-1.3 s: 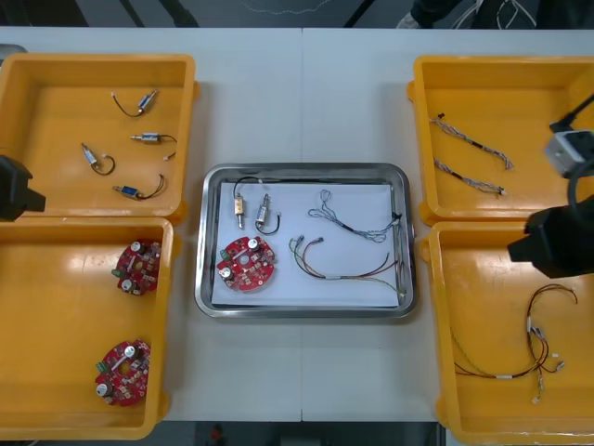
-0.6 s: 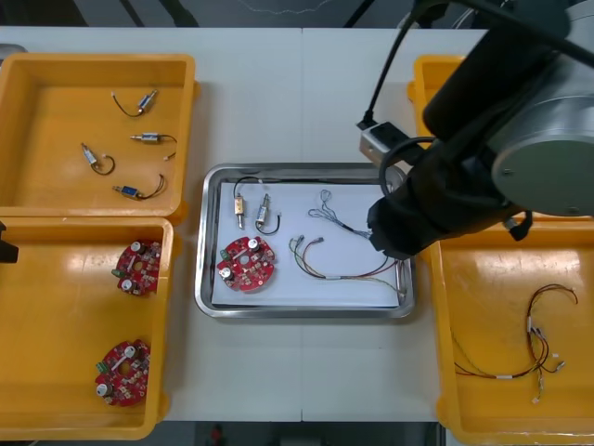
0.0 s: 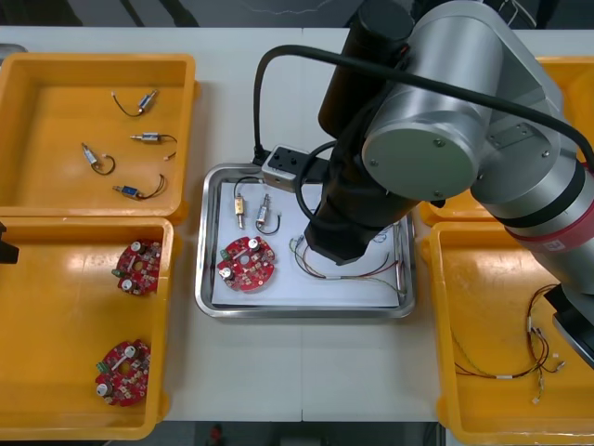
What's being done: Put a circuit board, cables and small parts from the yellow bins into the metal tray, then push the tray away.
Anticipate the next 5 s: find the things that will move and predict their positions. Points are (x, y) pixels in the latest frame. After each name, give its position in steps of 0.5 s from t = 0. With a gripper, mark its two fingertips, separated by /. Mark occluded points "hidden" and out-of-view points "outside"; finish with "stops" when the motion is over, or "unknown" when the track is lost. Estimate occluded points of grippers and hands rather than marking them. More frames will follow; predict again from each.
metal tray: (305, 240) (305, 240) (305, 240) (305, 240) (305, 240) (306, 239) (305, 233) (299, 217) (299, 188) (299, 161) (300, 137)
round red circuit board: (246, 263) (246, 263) (246, 263) (246, 263) (246, 263) (247, 260) (247, 254) (241, 239) (242, 211) (243, 183) (247, 159)
grey cable bundle: (354, 219) (354, 219) (354, 219) (354, 219) (354, 219) (356, 221) (358, 219) (350, 200) (350, 174) (348, 150) (350, 126)
multicoloured cable bundle: (344, 268) (344, 268) (344, 268) (344, 268) (344, 268) (345, 268) (345, 264) (338, 245) (339, 216) (338, 188) (340, 162)
small solenoid with wire: (242, 203) (242, 203) (242, 203) (242, 203) (242, 203) (246, 199) (248, 194) (240, 180) (241, 156) (241, 130) (244, 108)
small solenoid with wire: (265, 216) (265, 216) (265, 216) (265, 216) (265, 216) (268, 213) (269, 208) (262, 193) (262, 168) (263, 143) (266, 120)
robot's right gripper: (322, 250)/(337, 220) (304, 282)/(313, 249) (303, 314)/(308, 280) (304, 336)/(307, 303) (303, 333)/(305, 302) (306, 320)/(308, 303) (303, 314)/(304, 304) (298, 291)/(298, 282) (302, 259)/(302, 251) (298, 227)/(298, 220) (302, 199)/(302, 192)

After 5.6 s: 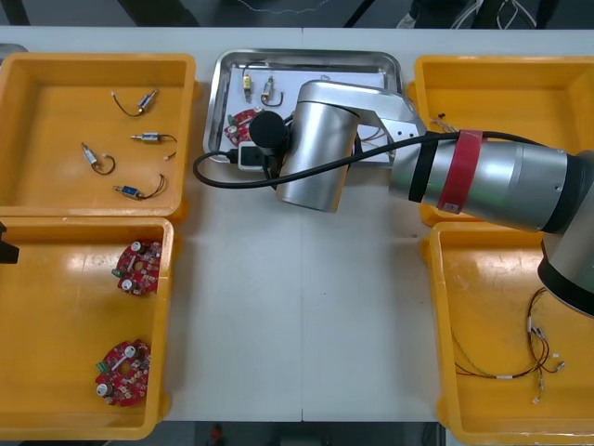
metal tray: (303, 107) (303, 94) (302, 85) stops
round red circuit board: (251, 129) (249, 116) (249, 110) (251, 105) stops
grey cable bundle: (352, 98) (349, 85) (344, 76) stops
multicoloured cable bundle: (342, 131) (340, 117) (337, 110) stops
small solenoid with wire: (250, 81) (248, 69) (247, 61) stops
small solenoid with wire: (270, 92) (268, 79) (266, 72) stops
robot's right gripper: (303, 167)/(303, 160) (302, 152)/(302, 145) (301, 146)/(301, 139) (303, 154)/(304, 128) (302, 157)/(304, 129) (305, 170)/(314, 141) (352, 179)/(372, 156) (420, 195)/(448, 182) (488, 214)/(519, 209) (546, 256)/(580, 256) (550, 261)/(584, 262)

